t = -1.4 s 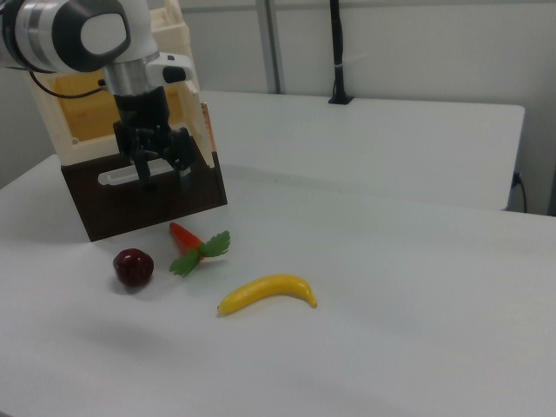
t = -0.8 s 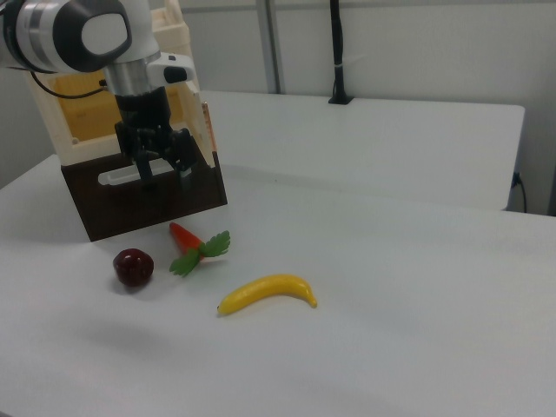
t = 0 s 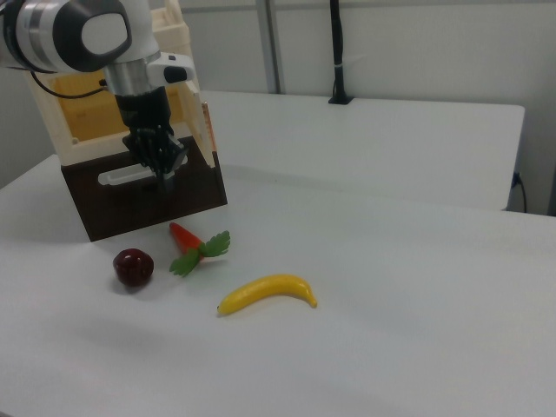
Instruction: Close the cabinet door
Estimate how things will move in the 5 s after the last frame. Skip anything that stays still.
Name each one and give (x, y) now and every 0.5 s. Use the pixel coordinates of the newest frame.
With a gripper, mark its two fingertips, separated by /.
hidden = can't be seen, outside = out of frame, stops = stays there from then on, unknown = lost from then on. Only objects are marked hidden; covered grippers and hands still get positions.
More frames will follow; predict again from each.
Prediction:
cream cabinet door with orange handle: (196, 114) (196, 114) (195, 114) (187, 115) (179, 117) (161, 115) (136, 110) (127, 105) (119, 101) stops
gripper: (169, 190)/(169, 190) (179, 136)/(179, 136) (197, 63)/(197, 63) (207, 71)/(206, 71) (193, 73)/(193, 73) (164, 73)/(164, 73) (125, 74)/(125, 74) (95, 75)/(95, 74) (90, 82)/(90, 81) (84, 80)/(84, 80) (92, 88)/(91, 88)

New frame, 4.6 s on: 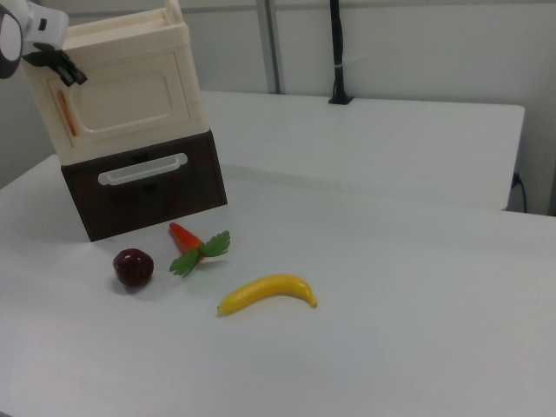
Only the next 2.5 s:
gripper: (84, 81)/(84, 80) (98, 96)/(98, 96) (134, 141)/(134, 140) (149, 183)/(149, 182) (160, 193)/(160, 192) (170, 197)/(149, 194)

